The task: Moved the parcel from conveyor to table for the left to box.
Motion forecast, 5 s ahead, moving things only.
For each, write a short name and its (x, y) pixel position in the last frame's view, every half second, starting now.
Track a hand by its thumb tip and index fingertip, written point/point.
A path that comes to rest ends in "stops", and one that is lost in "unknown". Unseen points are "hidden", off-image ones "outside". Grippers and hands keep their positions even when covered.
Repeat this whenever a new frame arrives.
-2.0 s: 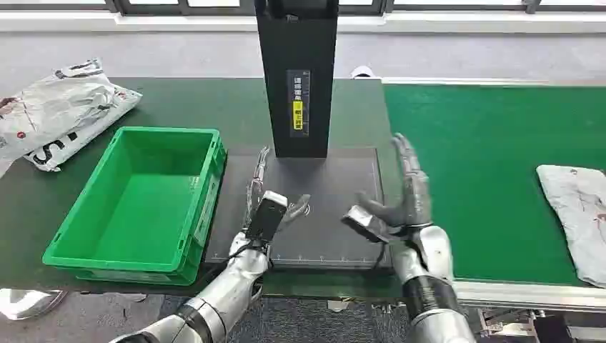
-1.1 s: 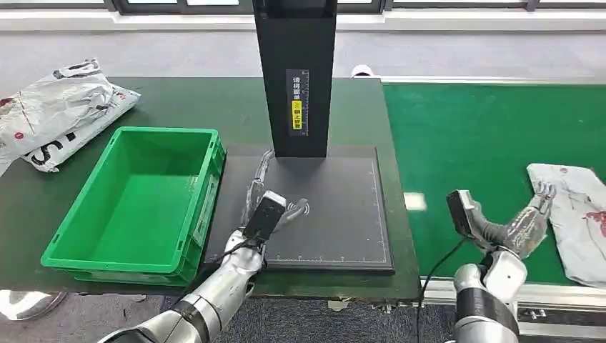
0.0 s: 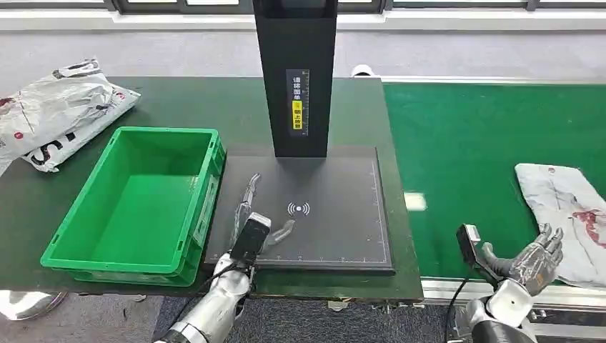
white mailer bag with red print: (569, 225) (565, 225) (561, 225) (556, 225) (551, 225) (545, 225) (541, 225) (535, 226) (529, 227) (521, 228) (498, 222)
left robot hand: (293, 222)/(259, 174) (294, 226)/(259, 181) (300, 227)/(267, 180) (304, 225)/(270, 178) (303, 223)/(269, 175) stops
right robot hand: (487, 244)/(547, 225) (488, 250)/(547, 229) (490, 260)/(548, 238) (491, 269)/(548, 247) (489, 272)/(546, 251) (487, 270)/(543, 249) (479, 263)/(533, 241) (478, 262)/(531, 241) (478, 264)/(530, 243) (487, 260)/(527, 252) (479, 253)/(506, 253)

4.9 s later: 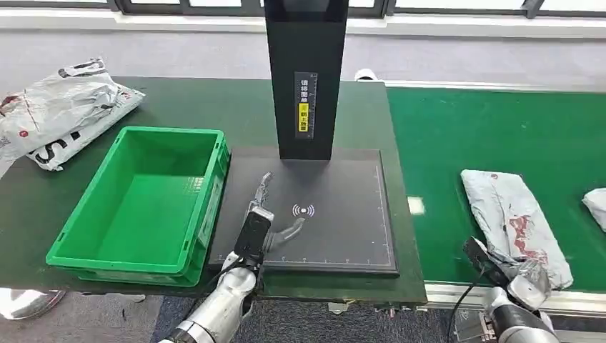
white mailer bag with red print: (515, 229) (428, 193) (340, 156) (322, 171) (311, 181) (299, 191) (293, 202) (296, 213) (306, 221) (290, 214) (230, 184)
large crumpled white mailer bag: (597, 207) (595, 207) (592, 208) (590, 208) (588, 211) (586, 214) (583, 216) (582, 219) (579, 224) (576, 228) (574, 230)
left robot hand: (303, 219)/(271, 172) (299, 212)/(264, 164) (294, 206)/(257, 156) (293, 203)/(254, 154) (280, 196)/(234, 152) (267, 189)/(215, 150) (258, 185)/(201, 148) (273, 199)/(240, 168) (306, 227)/(310, 206) (295, 223)/(293, 201) (246, 183)/(234, 161)
right robot hand: (494, 257)/(524, 259) (417, 237)/(435, 230) (339, 218)/(347, 201) (322, 226)/(329, 208) (321, 234)/(323, 207) (320, 243)/(318, 206) (317, 244)/(330, 195) (333, 226)/(369, 178) (366, 210)/(400, 175) (374, 212)/(409, 175) (378, 216)/(414, 180)

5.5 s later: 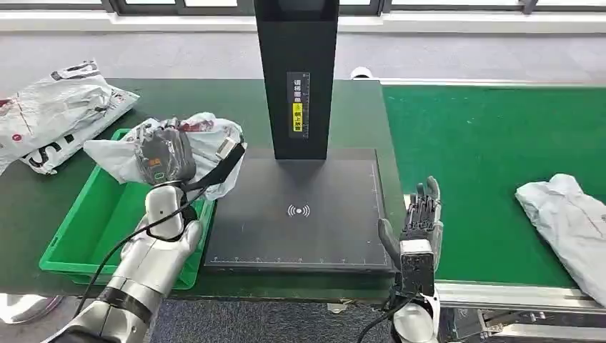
white mailer bag with red print: (170, 154) (177, 183) (180, 187) stops
large crumpled white mailer bag: (571, 231) (568, 233) (565, 236) (562, 237) (559, 238) (554, 238) (550, 238) (545, 239) (539, 238) (519, 227) (447, 178)
flat white mailer bag with faded print: hidden hidden hidden (603, 182) (601, 184) (600, 185) (598, 186) (596, 187) (594, 189) (592, 192) (591, 194)
left robot hand: (197, 144)/(174, 120) (197, 160)/(177, 148) (191, 163)/(170, 117) (160, 130)/(115, 98) (172, 137)/(149, 119) (224, 161)/(199, 132) (276, 185)/(249, 145) (316, 205)/(288, 156) (312, 208)/(285, 160) (305, 207)/(277, 160) (289, 203)/(258, 157)
right robot hand: (383, 221)/(419, 185) (380, 220)/(418, 182) (382, 220)/(420, 184) (381, 212)/(420, 181) (375, 205)/(417, 174) (411, 213)/(459, 186) (447, 222)/(502, 197) (480, 237)/(539, 214) (499, 266)/(551, 243) (503, 254)/(534, 239) (462, 207)/(477, 190)

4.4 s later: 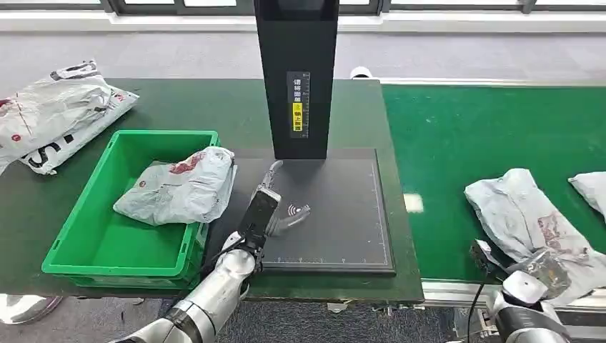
large crumpled white mailer bag: (534, 237) (461, 188) (391, 152) (326, 170) (297, 187) (299, 187) (305, 204) (304, 204) (303, 204) (279, 172) (220, 91)
flat white mailer bag with faded print: (593, 191) (591, 194) (589, 196) (587, 198) (585, 202) (583, 206) (581, 209) (579, 213) (576, 216) (574, 218) (571, 220)
left robot hand: (309, 208)/(281, 161) (292, 204)/(262, 158) (279, 194)/(244, 149) (278, 190)/(243, 144) (276, 184)/(235, 139) (273, 184)/(229, 137) (285, 203)/(279, 159) (288, 207)/(283, 172) (292, 211)/(287, 185) (271, 181)/(263, 156) (214, 100)/(197, 66)
right robot hand: (511, 263)/(545, 249) (470, 216)/(489, 200) (420, 184)/(433, 165) (333, 215)/(345, 195) (317, 217)/(311, 185) (311, 220)/(348, 161) (360, 197)/(409, 154) (367, 198)/(415, 158) (374, 199)/(420, 162) (379, 200)/(425, 166) (383, 203)/(431, 171)

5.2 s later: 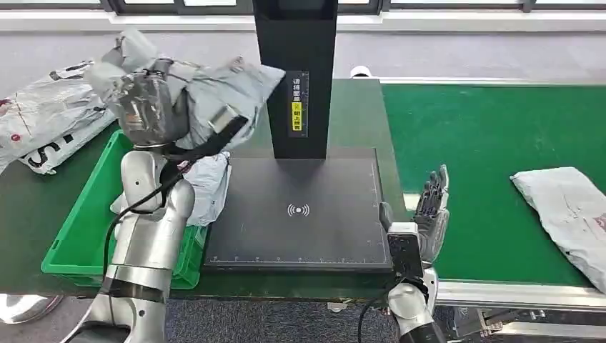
large crumpled white mailer bag: (185, 94) (154, 157) (154, 172) stops
flat white mailer bag with faded print: (569, 221) (565, 223) (561, 225) (556, 225) (552, 225) (547, 226) (543, 226) (539, 226) (534, 226) (528, 226) (522, 226)
left robot hand: (184, 95)/(163, 63) (172, 159)/(155, 135) (171, 152)/(146, 123) (208, 153)/(180, 118) (244, 155)/(214, 113) (282, 171)/(252, 123) (316, 201)/(291, 151) (320, 206)/(294, 157) (317, 207)/(291, 159) (312, 208)/(287, 162) (312, 208)/(287, 162)
right robot hand: (384, 204)/(433, 172) (380, 207)/(428, 172) (375, 210)/(422, 176) (376, 207)/(424, 173) (378, 203)/(426, 170) (385, 205)/(436, 170) (408, 214)/(462, 175) (459, 230)/(509, 198) (489, 263)/(543, 239) (494, 268)/(547, 243) (494, 268)/(548, 243)

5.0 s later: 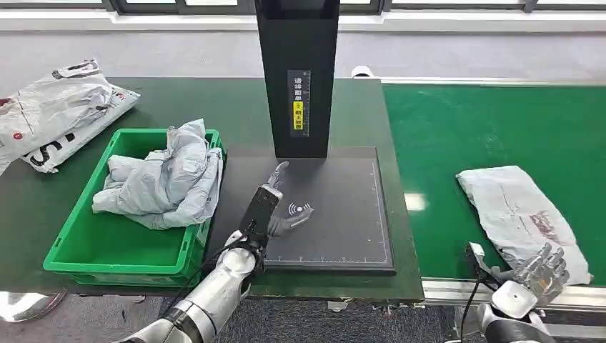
flat white mailer bag with faded print: (522, 226) (516, 226) (507, 224) (446, 188) (384, 152) (338, 173) (332, 189) (330, 197) (328, 206) (324, 208) (318, 201)
left robot hand: (312, 208)/(287, 162) (312, 208)/(287, 162) (302, 210)/(273, 164) (291, 208)/(259, 162) (279, 206)/(245, 159) (277, 203)/(243, 156) (273, 192)/(233, 147) (281, 194)/(242, 147) (289, 196)/(251, 146) (298, 201)/(265, 154) (306, 209)/(286, 174)
right robot hand: (494, 268)/(548, 243) (494, 268)/(548, 243) (498, 264)/(524, 249) (450, 231)/(472, 215) (401, 197)/(420, 181) (339, 218)/(361, 202) (327, 256)/(339, 221) (345, 240)/(370, 203) (362, 225)/(402, 186) (376, 216)/(423, 176) (382, 217)/(428, 179)

